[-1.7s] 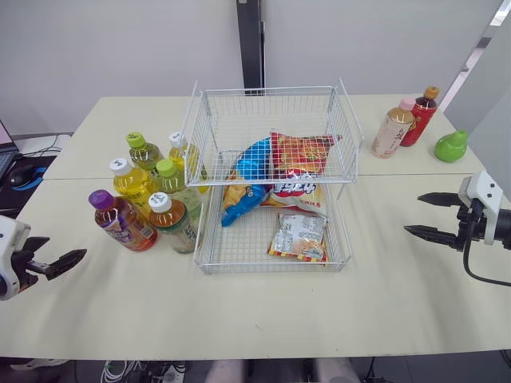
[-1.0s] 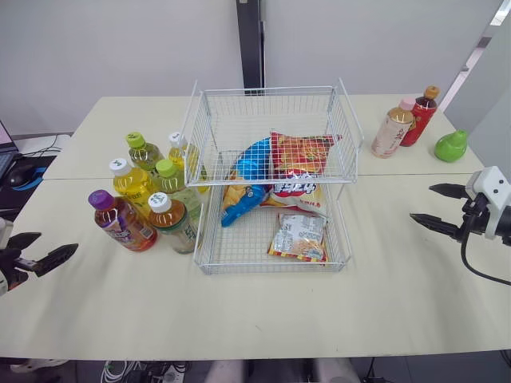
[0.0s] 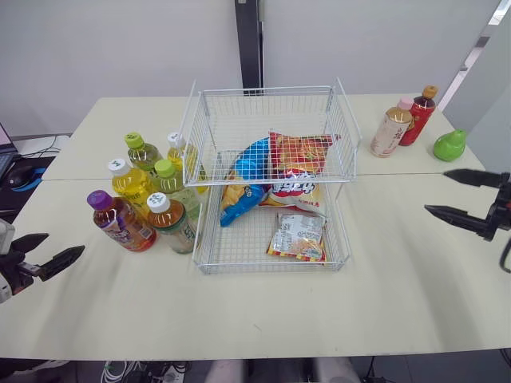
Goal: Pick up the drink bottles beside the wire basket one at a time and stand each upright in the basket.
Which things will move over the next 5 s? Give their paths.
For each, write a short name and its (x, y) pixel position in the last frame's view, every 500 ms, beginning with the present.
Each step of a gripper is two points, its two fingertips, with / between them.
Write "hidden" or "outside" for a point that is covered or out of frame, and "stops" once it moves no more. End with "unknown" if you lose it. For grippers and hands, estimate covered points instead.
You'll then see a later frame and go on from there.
purple-capped iced tea bottle: (124, 223) (124, 223) (124, 223) (124, 223) (124, 223) (121, 226) (97, 165) (98, 92) (220, 32) (306, 69) (315, 81)
left gripper: (50, 234)/(85, 246) (42, 246)/(79, 256) (49, 236)/(87, 244) (77, 191)/(116, 199) (98, 183)/(128, 189) (106, 189)/(125, 192) (83, 115)/(101, 120) (87, 33)/(102, 40) (220, 0)/(232, 0) (321, 12)/(335, 20) (330, 26)/(350, 37)
right gripper: (443, 173)/(424, 207) (366, 153)/(366, 206) (321, 143)/(331, 205) (322, 146)/(329, 206) (320, 142)/(328, 203) (318, 140)/(326, 201) (342, 136)/(345, 192) (369, 135)/(364, 186) (382, 143)/(369, 192) (386, 134)/(360, 179) (396, 118)/(364, 161)

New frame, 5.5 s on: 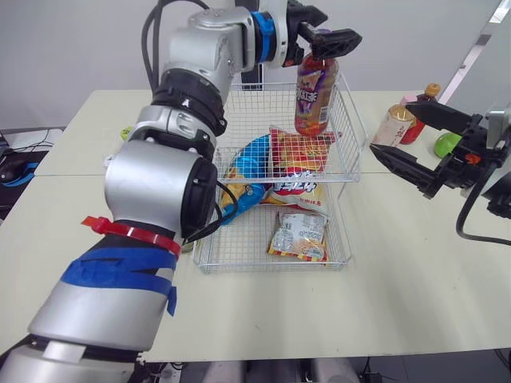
white-capped yellow drink bottle: hidden hidden (128, 189) (134, 187) (137, 185) (133, 187) (133, 187) (130, 188) (107, 181) (57, 112) (131, 41)
left gripper: (327, 17)/(362, 37) (270, 1)/(302, 12) (171, 21)/(202, 47) (103, 100)/(138, 113) (57, 159)/(95, 163) (91, 147)/(130, 154) (106, 153)/(139, 158) (115, 154)/(133, 157) (95, 140)/(112, 145) (40, 56)/(57, 61) (126, 7)/(143, 8)
right gripper: (405, 105)/(370, 145) (396, 106)/(365, 148) (355, 115)/(339, 165) (330, 126)/(324, 178) (310, 137)/(311, 188) (308, 140)/(308, 192) (305, 140)/(306, 191) (307, 138)/(307, 189) (324, 121)/(321, 174) (361, 102)/(349, 153) (371, 110)/(356, 159)

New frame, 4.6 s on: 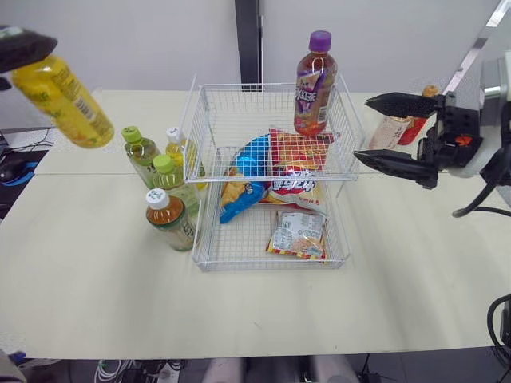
purple-capped iced tea bottle: (315, 85) (315, 85) (311, 81) (311, 81) (304, 82) (299, 82) (298, 82) (304, 83) stops
white-capped yellow drink bottle: (59, 96) (148, 28) (255, 52) (268, 81) (264, 81) (259, 81) (258, 81) (264, 82) stops
green-capped green tea bottle: (145, 158) (145, 158) (141, 157) hidden hidden (132, 160) (132, 160) (139, 158) stops
left gripper: (42, 36)/(58, 41) (148, 0)/(164, 0) (263, 0)/(277, 0) (276, 29)/(291, 38) (273, 23)/(300, 46) (220, 6)/(246, 31) (115, 48)/(144, 66) (59, 135)/(92, 143) (56, 160)/(91, 164) (80, 149)/(116, 152) (99, 134)/(134, 135)
right gripper: (365, 102)/(353, 153) (372, 112)/(357, 160) (378, 109)/(356, 155) (385, 112)/(360, 156) (387, 111)/(361, 155) (387, 108)/(362, 153) (353, 110)/(342, 159) (321, 113)/(314, 161) (313, 115)/(304, 160) (307, 117)/(298, 164) (305, 118)/(294, 165)

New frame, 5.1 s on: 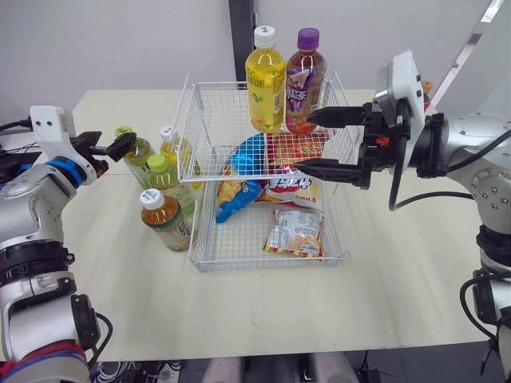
green-capped green tea bottle: (141, 157) (141, 157) (141, 157) (129, 158) (107, 128) (124, 82) (168, 38) (204, 56) (216, 77) stops
left gripper: (101, 132)/(137, 133) (115, 127)/(148, 130) (122, 127)/(145, 129) (113, 124)/(130, 127) (91, 83)/(108, 89) (114, 36)/(130, 40) (168, 0)/(184, 0) (203, 0)/(218, 0) (214, 23)/(231, 34) (208, 22)/(240, 41) (152, 0)/(183, 4)
right gripper: (305, 118)/(293, 164) (313, 140)/(302, 188) (317, 133)/(305, 181) (326, 113)/(312, 162) (339, 93)/(324, 145) (351, 91)/(336, 143) (361, 97)/(346, 147) (379, 99)/(360, 147) (381, 98)/(360, 147) (381, 103)/(359, 149) (379, 98)/(357, 145)

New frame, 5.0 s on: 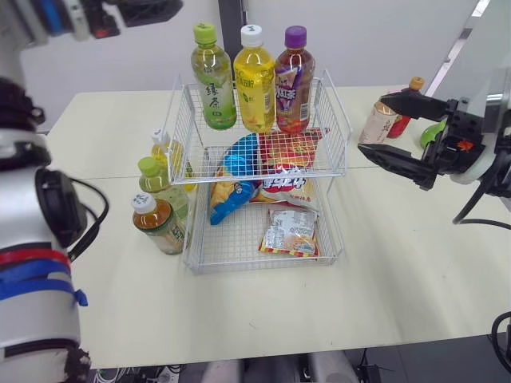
green-capped green tea bottle: (213, 78) (213, 78) (224, 79) (224, 79) (224, 79) (224, 79) (224, 79) (224, 79) (219, 79) (219, 79) (224, 79)
white-capped brown jasmine tea bottle: (160, 224) (160, 224) (166, 221) (166, 221) (166, 221) (166, 222) (132, 182) (147, 102) (239, 82) (283, 109) (295, 108)
left gripper: (152, 0)/(183, 4) (73, 77)/(105, 100) (102, 191)/(132, 206) (132, 190)/(170, 195) (146, 186)/(179, 191) (151, 188)/(175, 191) (115, 140)/(135, 147) (132, 53)/(152, 59) (240, 13)/(259, 27) (292, 53)/(307, 72) (306, 53)/(321, 70)
right gripper: (379, 98)/(357, 145) (349, 114)/(342, 169) (322, 139)/(327, 194) (317, 144)/(324, 199) (316, 144)/(323, 199) (316, 143)/(323, 198) (325, 137)/(330, 191) (341, 131)/(341, 184) (357, 126)/(350, 177) (373, 132)/(360, 176) (375, 128)/(360, 174)

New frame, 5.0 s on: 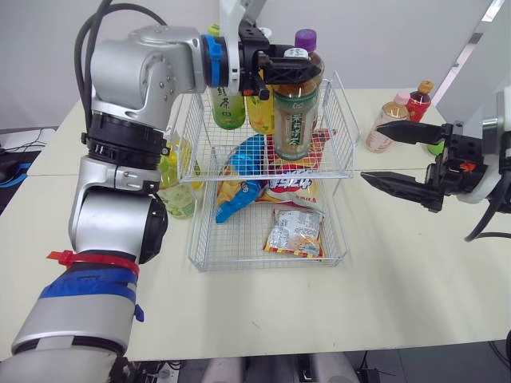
pale green drink bottle: (172, 188) (170, 188) (169, 188) (168, 188) (171, 187) (173, 187) (173, 187) (173, 187) (169, 191) (126, 148) (122, 66)
left gripper: (306, 53)/(321, 70) (252, 41)/(272, 61) (198, 29)/(223, 51) (120, 31)/(152, 52) (65, 117)/(103, 128) (103, 159)/(142, 165) (134, 157)/(167, 162) (153, 153)/(175, 157) (160, 154)/(176, 158) (115, 97)/(133, 103) (102, 22)/(122, 25)
right gripper: (375, 128)/(360, 174) (374, 121)/(359, 169) (373, 115)/(358, 164) (362, 113)/(350, 165) (321, 133)/(319, 186) (307, 145)/(308, 198) (308, 146)/(309, 199) (308, 144)/(310, 197) (321, 132)/(320, 186) (343, 122)/(338, 174) (353, 120)/(345, 171)

